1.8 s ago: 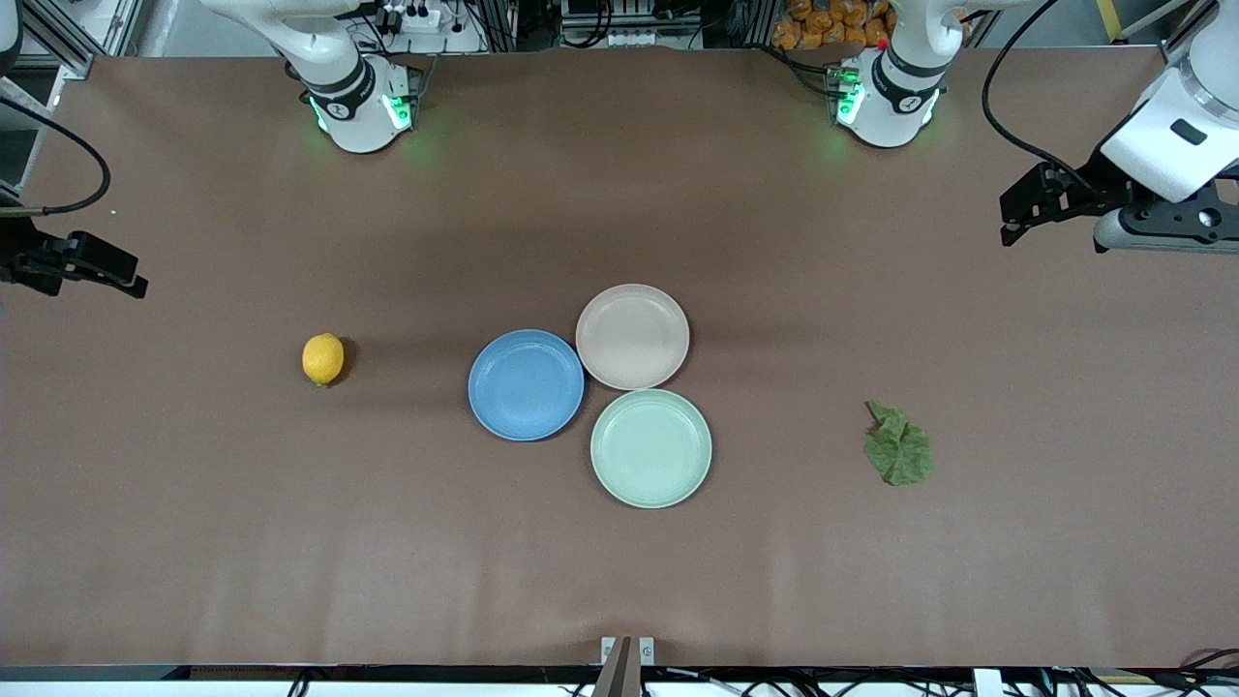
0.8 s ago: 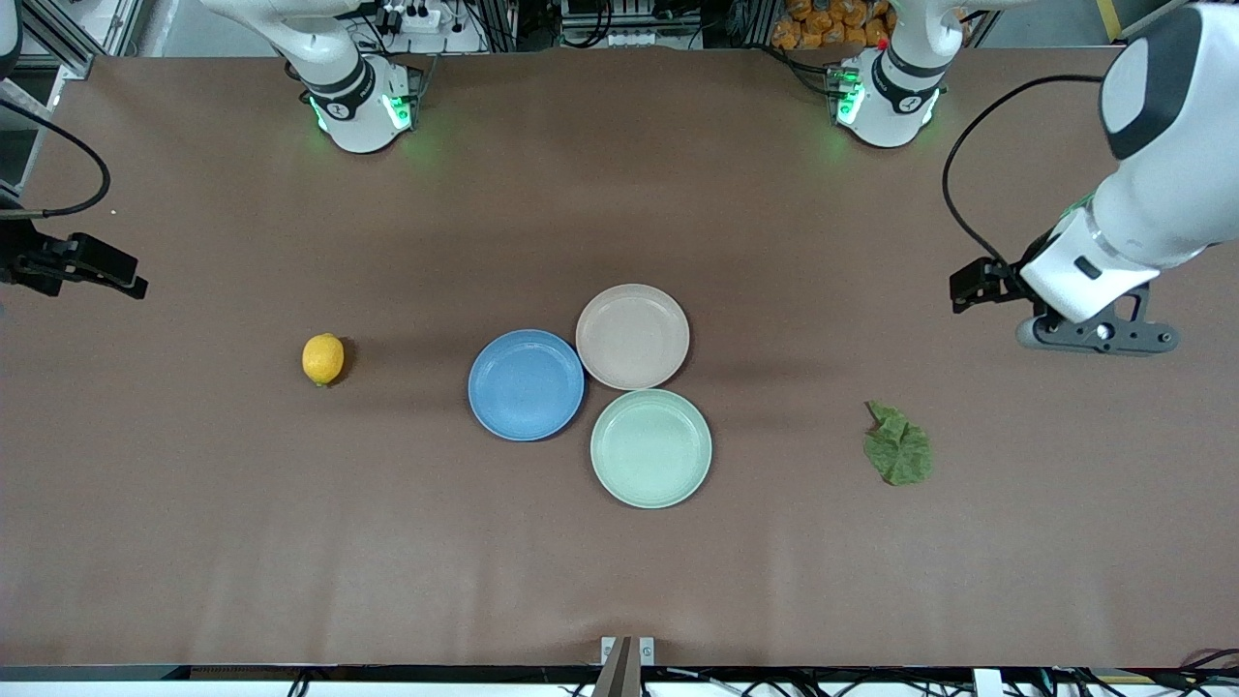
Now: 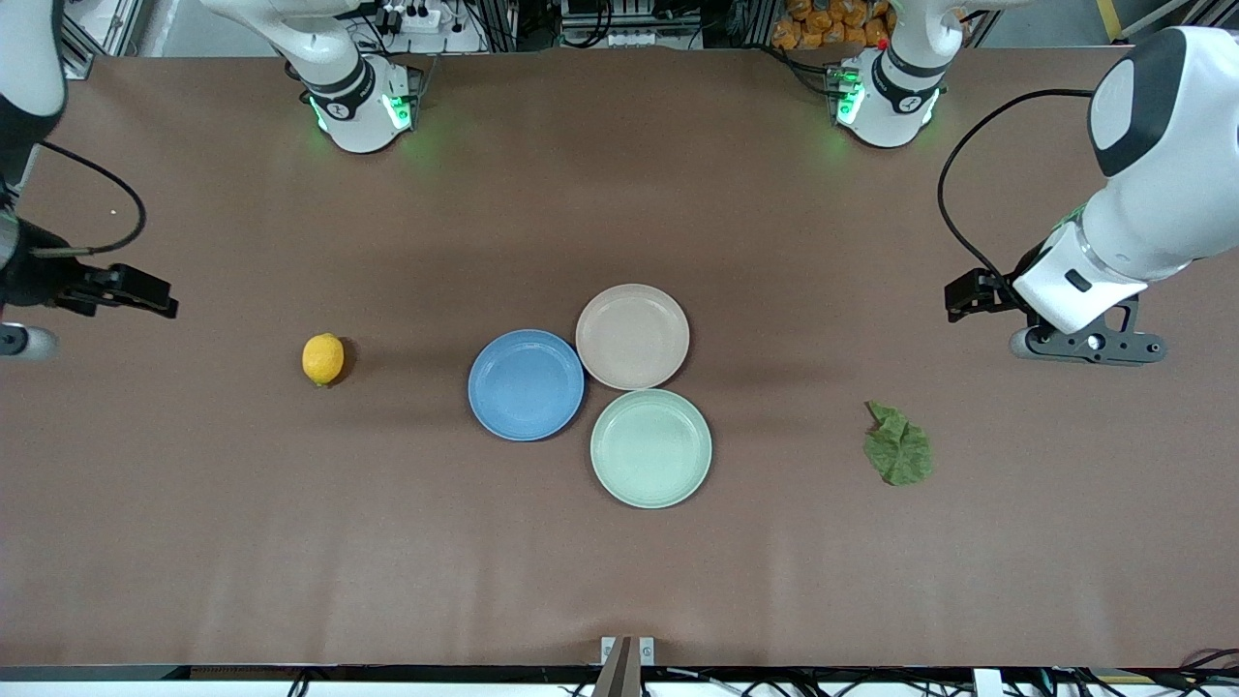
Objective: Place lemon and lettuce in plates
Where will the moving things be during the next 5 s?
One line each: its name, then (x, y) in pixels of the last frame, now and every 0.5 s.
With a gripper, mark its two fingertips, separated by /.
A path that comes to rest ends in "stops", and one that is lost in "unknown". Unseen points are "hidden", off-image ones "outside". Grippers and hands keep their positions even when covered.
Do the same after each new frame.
robot's left gripper: (953, 316)/(1026, 322) (972, 311)/(1049, 317) (992, 289)/(1073, 295) (1004, 277)/(1086, 282) (999, 275)/(1081, 281) (994, 274)/(1076, 280) (994, 274)/(1076, 280) (993, 273)/(1075, 280) (993, 275)/(1074, 281) (995, 334)/(1068, 334) (937, 405)/(1000, 407)
robot's right gripper: (100, 309)/(174, 310) (133, 318)/(204, 323) (111, 315)/(183, 321) (66, 278)/(144, 284) (34, 267)/(115, 274) (33, 280)/(114, 288) (36, 282)/(116, 289) (41, 282)/(120, 290) (51, 284)/(129, 292) (127, 335)/(195, 342) (183, 360)/(242, 368)

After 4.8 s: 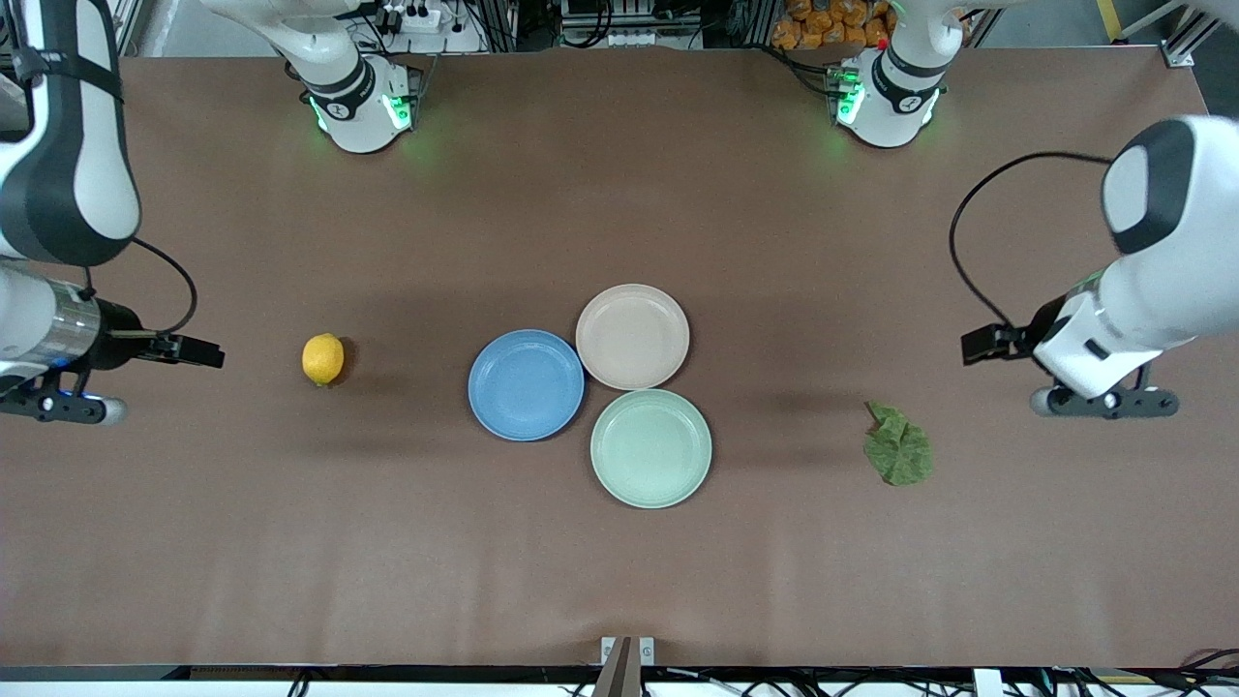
yellow lemon: (323, 358) (323, 358) (323, 358) (323, 358) (323, 358) (323, 359) (313, 365) (309, 380) (378, 389) (485, 389) (513, 391)
green lettuce leaf: (898, 447) (898, 447) (898, 447) (898, 447) (897, 450) (886, 459) (830, 464) (767, 437) (710, 383) (644, 335) (637, 334)
robot's left gripper: (967, 361)/(1035, 362) (900, 426)/(959, 429) (871, 437)/(923, 440) (884, 428)/(935, 432) (879, 434)/(921, 438) (885, 441)/(891, 442) (829, 446)/(832, 445) (767, 412)/(770, 412) (697, 342)/(700, 342) (646, 304)/(649, 303) (617, 298)/(641, 295)
robot's right gripper: (157, 352)/(220, 360) (209, 365)/(265, 372) (259, 372)/(309, 377) (279, 366)/(328, 371) (296, 367)/(343, 371) (311, 367)/(345, 370) (309, 371)/(339, 373) (289, 389)/(323, 390) (373, 396)/(408, 391) (469, 396)/(503, 389) (496, 396)/(529, 390)

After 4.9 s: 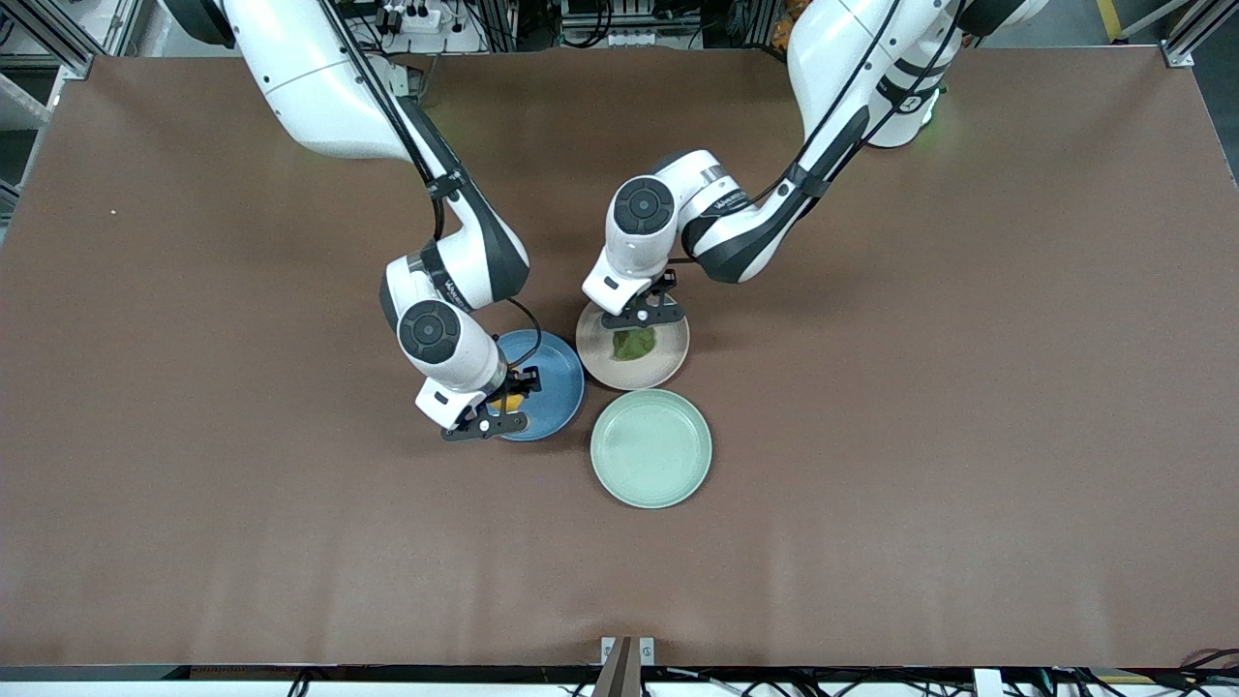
robot's left gripper: (622, 298)/(637, 296) (632, 327)/(678, 315) (776, 415)/(827, 391) (889, 419)/(945, 400) (954, 322)/(1015, 316) (979, 271)/(1048, 266) (995, 237)/(1073, 237) (1004, 214)/(1088, 222) stops
robot's right gripper: (493, 398)/(526, 392) (510, 388)/(542, 381) (501, 389)/(546, 380) (493, 390)/(543, 383) (432, 389)/(487, 388) (304, 419)/(357, 421) (228, 416)/(285, 421) (157, 382)/(225, 386) (112, 320)/(182, 325) (106, 300)/(173, 306) (99, 293)/(167, 298)

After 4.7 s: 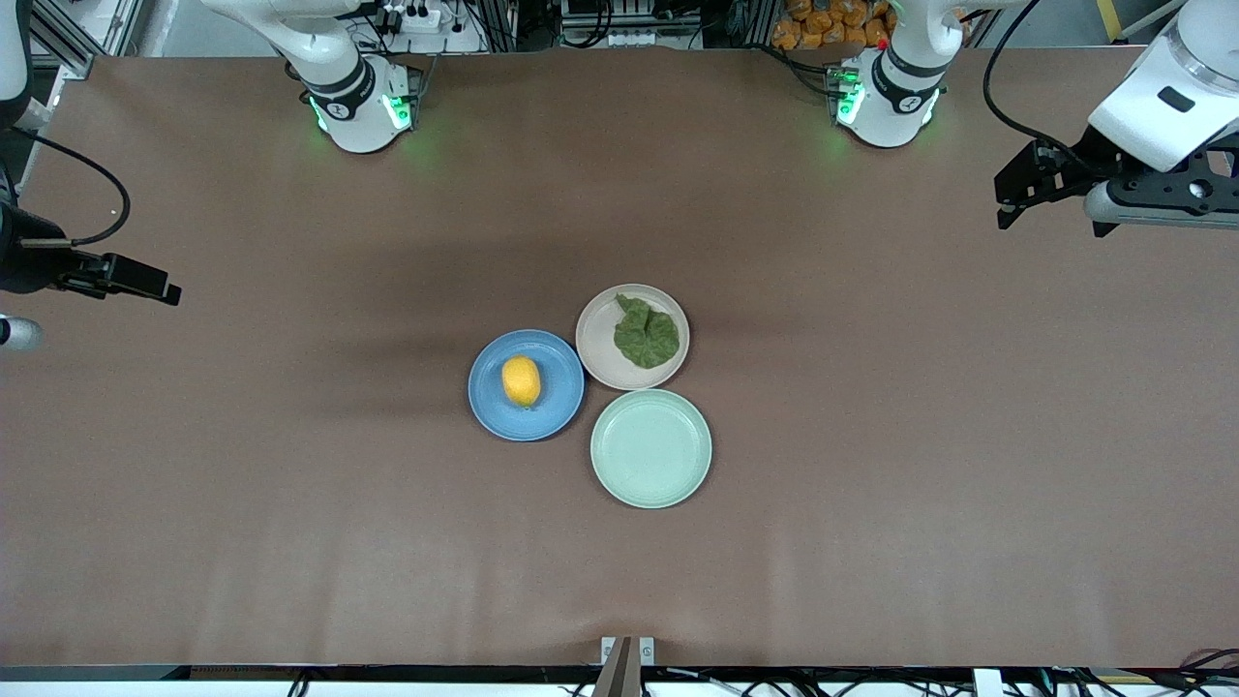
robot's right gripper: (109, 292)/(176, 297) (95, 292)/(163, 298) (80, 286)/(150, 292) (76, 283)/(147, 289) (55, 288)/(131, 296) (67, 300)/(142, 308) (75, 305)/(150, 312) (63, 284)/(140, 291) (69, 284)/(145, 291) (78, 288)/(153, 295) (63, 273)/(139, 280)

